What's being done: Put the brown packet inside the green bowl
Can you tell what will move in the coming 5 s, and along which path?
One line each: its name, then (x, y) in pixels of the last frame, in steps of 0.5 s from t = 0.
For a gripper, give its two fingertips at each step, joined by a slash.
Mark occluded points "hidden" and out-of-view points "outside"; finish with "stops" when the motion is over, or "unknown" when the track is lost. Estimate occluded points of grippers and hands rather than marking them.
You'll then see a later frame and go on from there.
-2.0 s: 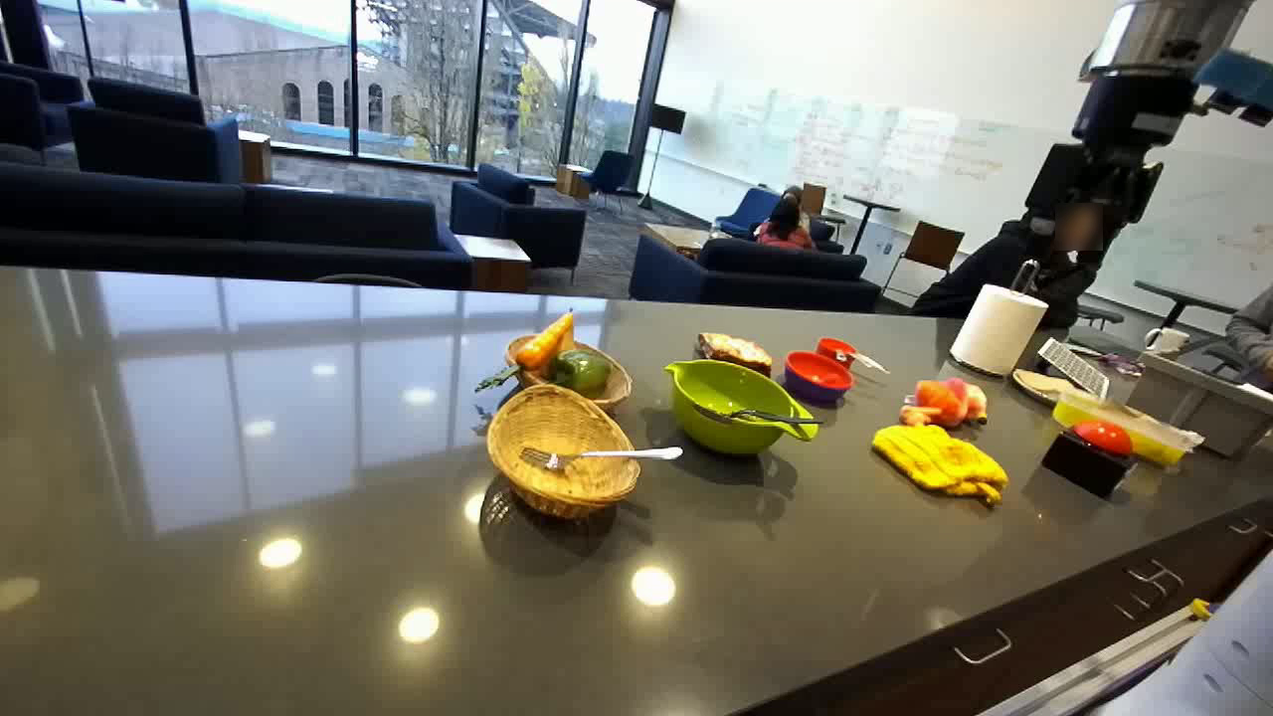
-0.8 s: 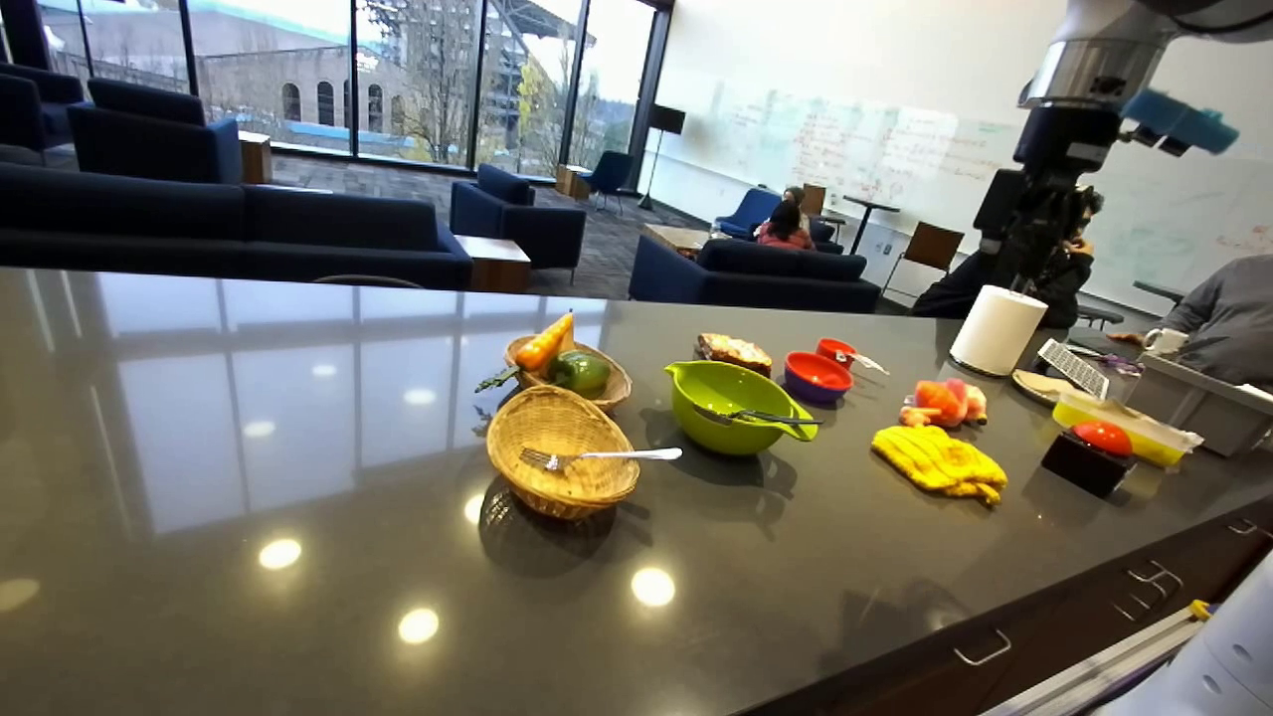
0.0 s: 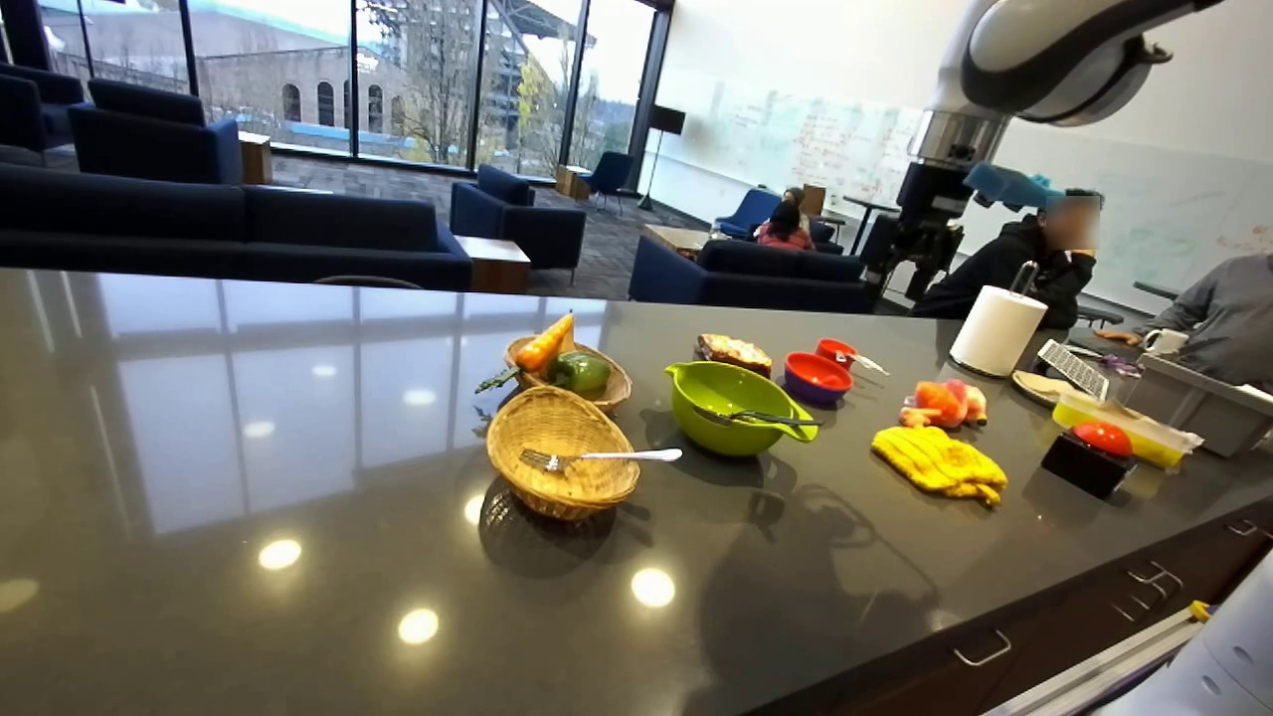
gripper: (910, 301)/(871, 302) (858, 290)/(819, 290) (849, 280)/(809, 278) (815, 276)/(776, 272) (807, 288)/(769, 285) (798, 308)/(760, 302) (795, 318)/(758, 311) (795, 318)/(758, 312) (794, 319)/(758, 312) (791, 331)/(756, 325) (789, 338)/(755, 334)

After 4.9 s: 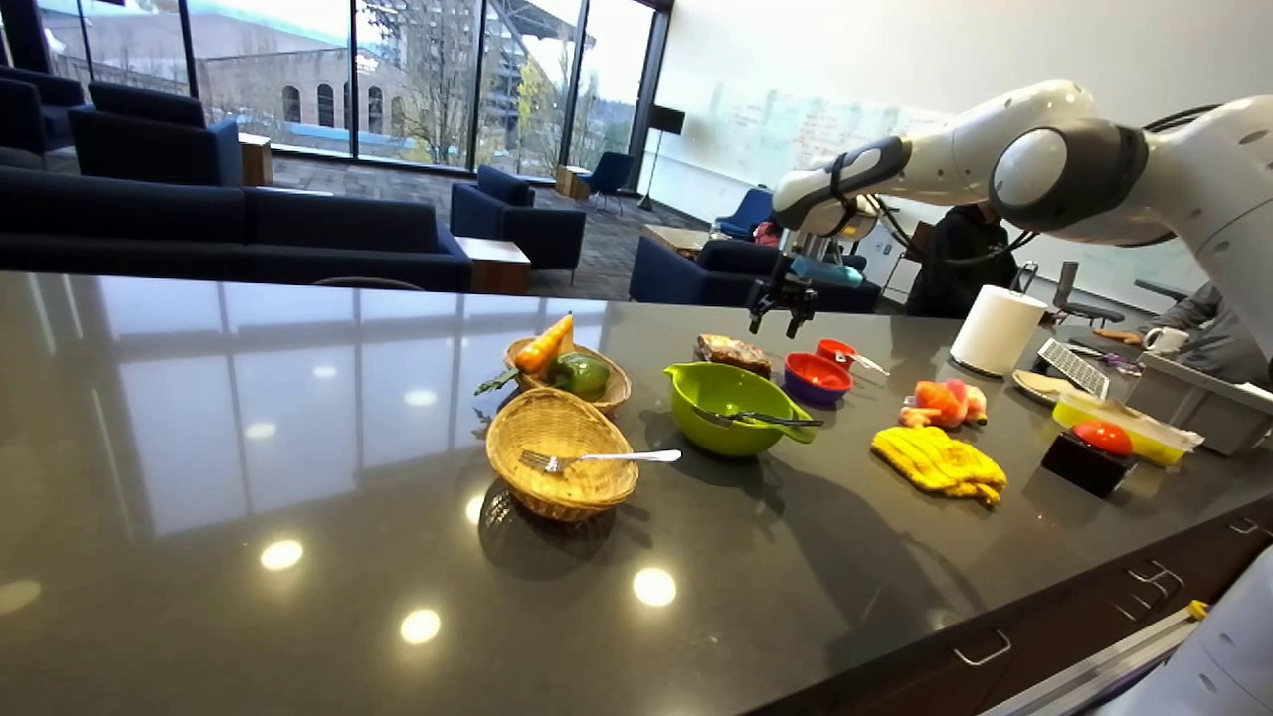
gripper: (789, 337)/(755, 333) (784, 343)/(752, 340) (779, 348)/(749, 344) (779, 350)/(750, 344) (773, 355)/(745, 348) (763, 357)/(737, 349) (763, 357)/(738, 348) (766, 357)/(741, 349) (775, 363)/(750, 355) (774, 371)/(752, 363) (766, 370)/(757, 366)

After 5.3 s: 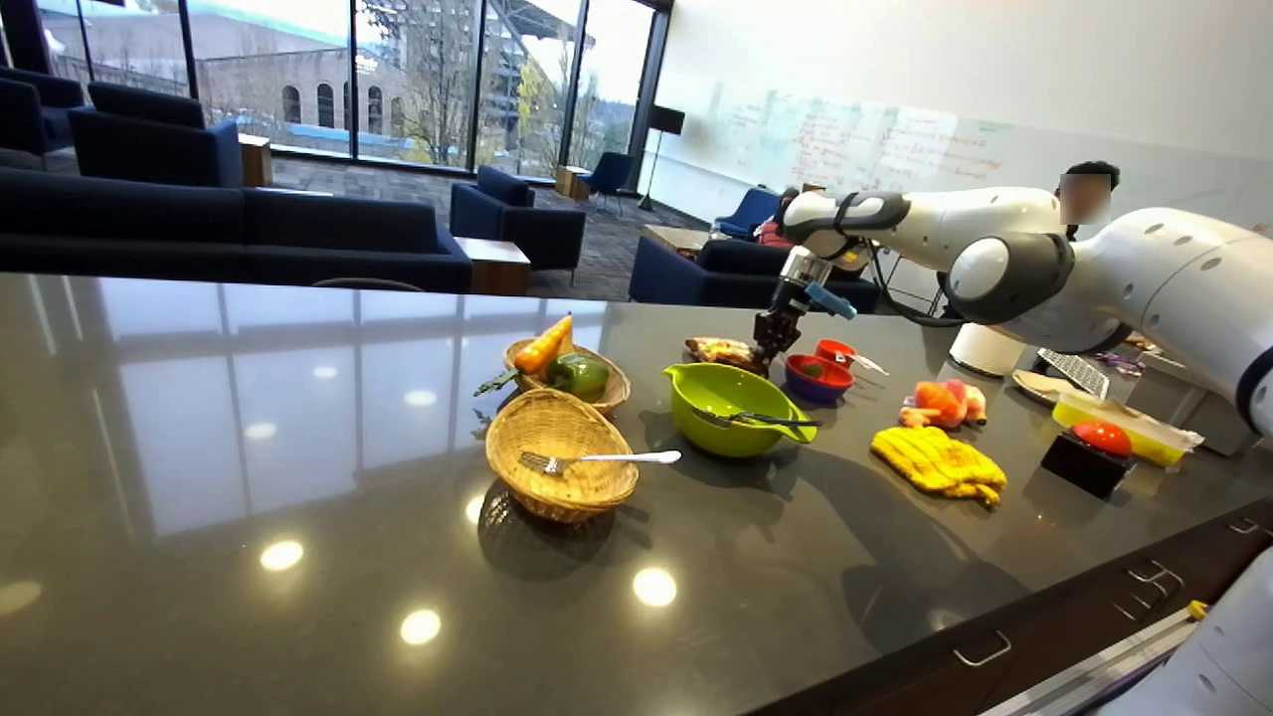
brown snack packet: (726, 354) (714, 353) (706, 338) (698, 327) (689, 318) (682, 313) (687, 306) (696, 301) (700, 298) (703, 295) (717, 290)
gripper: (764, 367)/(758, 365) (752, 361)/(750, 360) (743, 342)/(742, 342) (734, 325)/(733, 325) (726, 316)/(725, 316) (716, 311)/(715, 311) (724, 298)/(723, 298) (737, 298)/(736, 297) (730, 291)/(729, 291) (741, 280)/(739, 280) (750, 265)/(749, 264)

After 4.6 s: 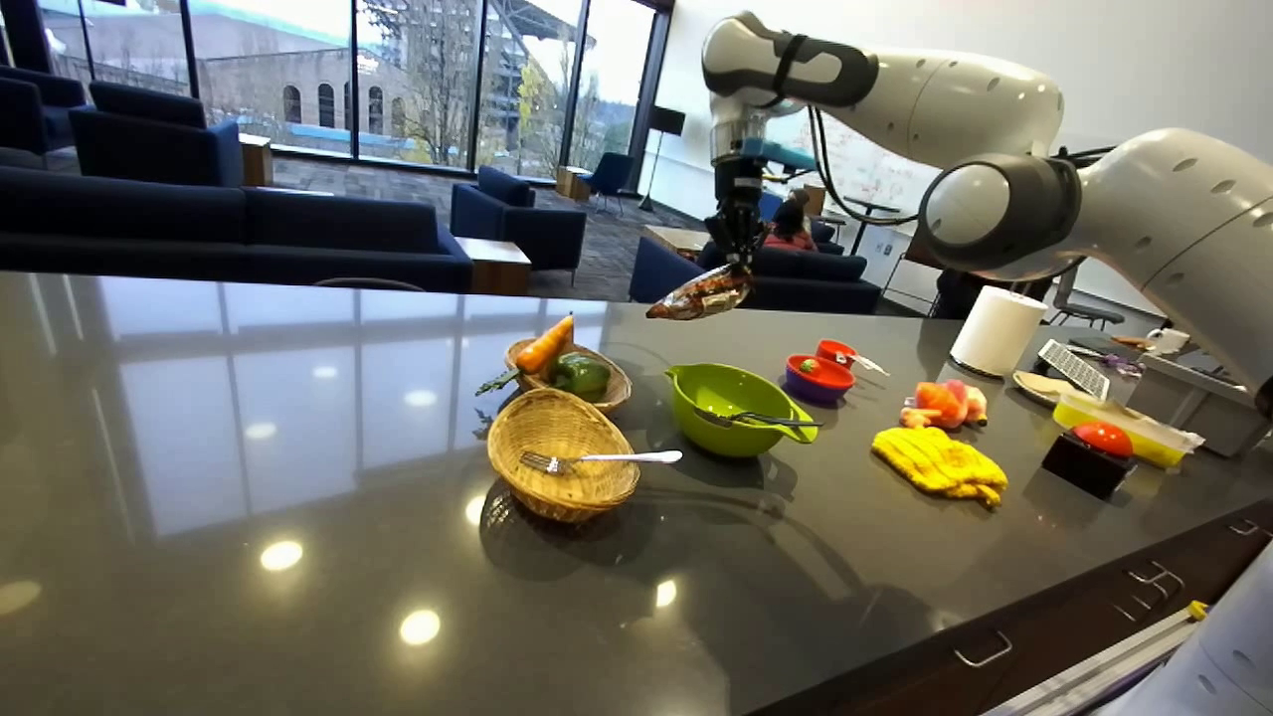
brown snack packet: (704, 294) (721, 288) (749, 292) (776, 294) (795, 298) (792, 300) (762, 318) (761, 333) (771, 359) (794, 404) (798, 407)
gripper: (743, 277)/(741, 277) (755, 265)/(753, 265) (790, 271)/(788, 271) (820, 263)/(819, 262) (837, 257)/(835, 257) (836, 260)/(834, 260) (801, 284)/(799, 284) (798, 304)/(796, 304) (801, 316)/(794, 316) (811, 313)/(783, 311) (805, 300)/(764, 296)

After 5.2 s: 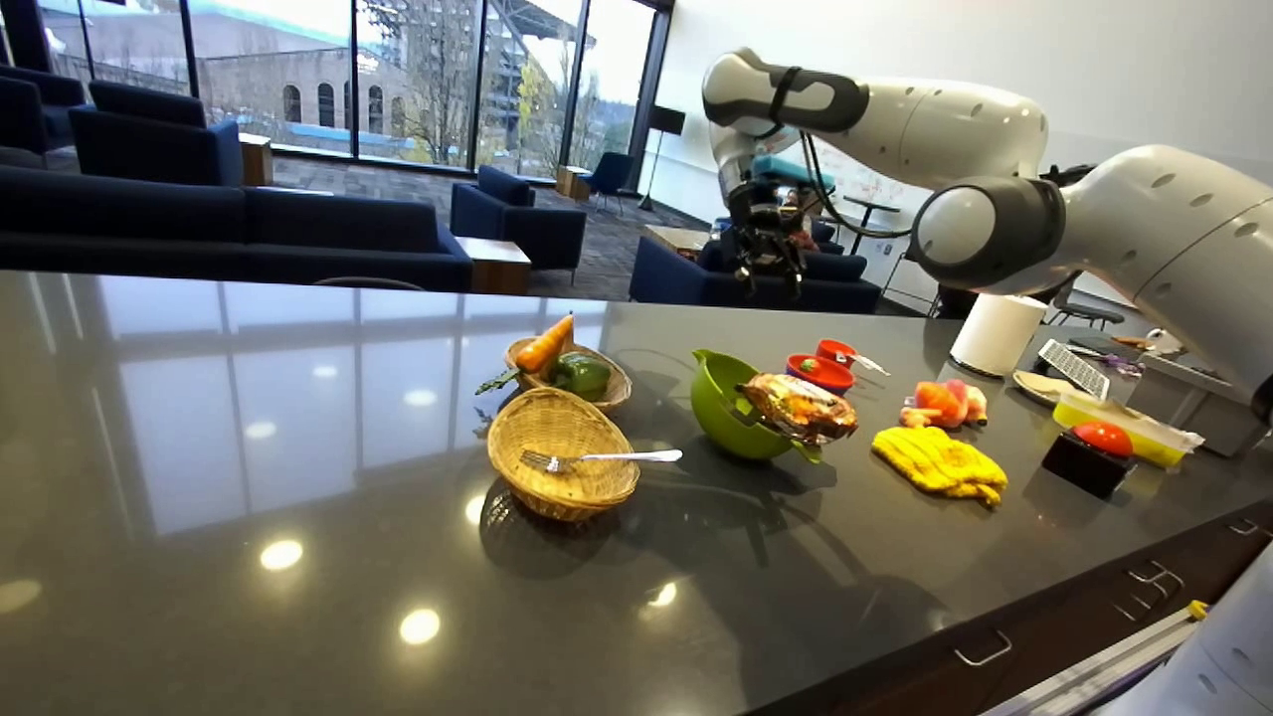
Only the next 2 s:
gripper: (796, 298)/(756, 293) (773, 297)/(734, 292) (757, 300)/(719, 295) (741, 301)/(703, 296) (735, 289)/(698, 287)

